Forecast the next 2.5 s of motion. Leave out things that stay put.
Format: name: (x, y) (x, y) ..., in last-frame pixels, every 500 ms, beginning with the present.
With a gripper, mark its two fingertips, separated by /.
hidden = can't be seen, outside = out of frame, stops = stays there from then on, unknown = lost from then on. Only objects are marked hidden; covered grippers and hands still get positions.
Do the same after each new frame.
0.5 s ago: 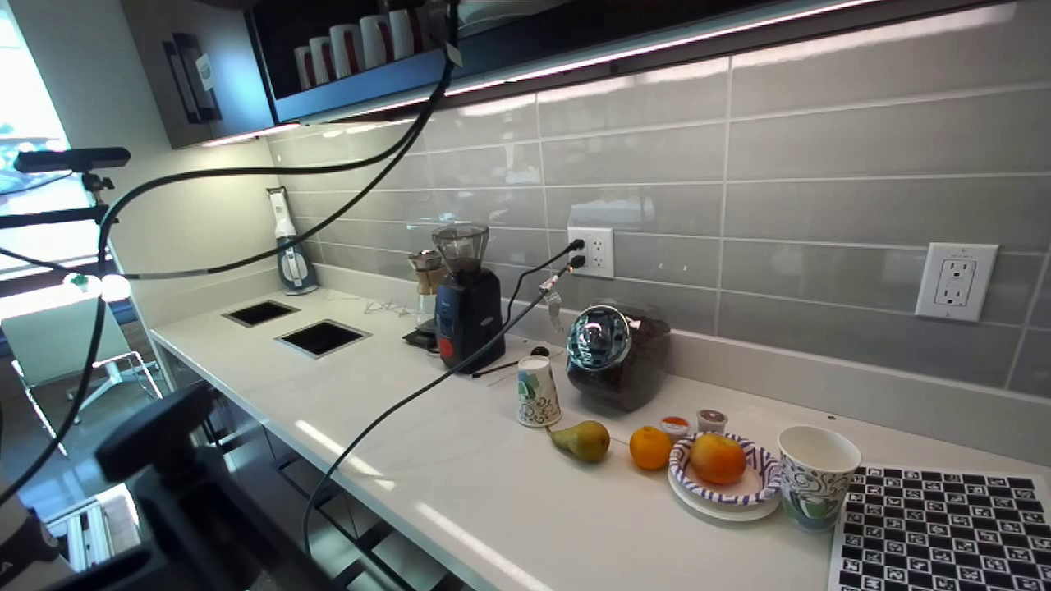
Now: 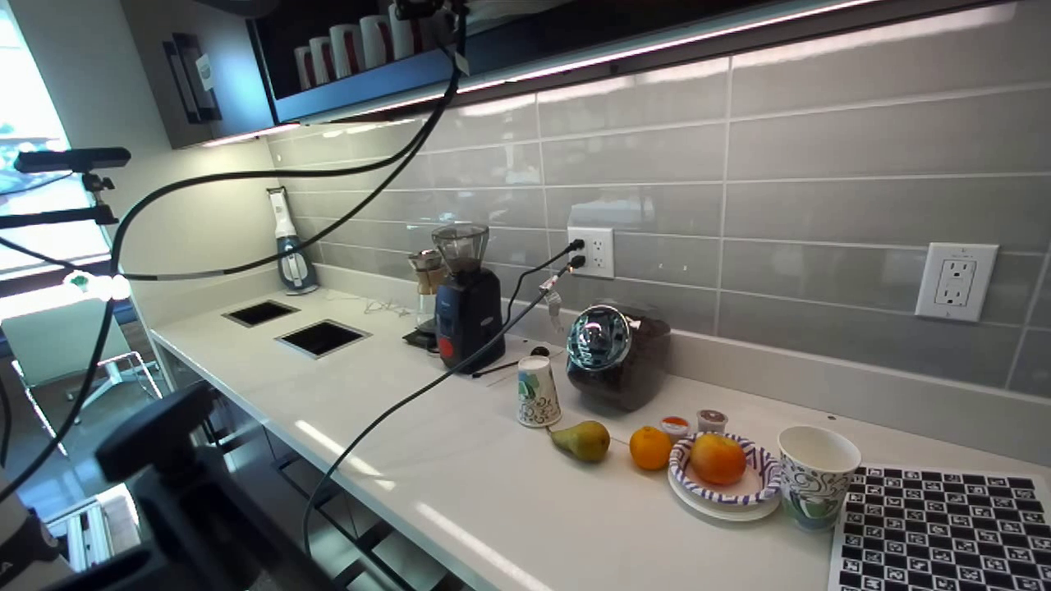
gripper: (468, 9)/(468, 10) outside/(463, 22) outside/(437, 15) outside/(410, 5) outside/(391, 22) outside/(369, 20)

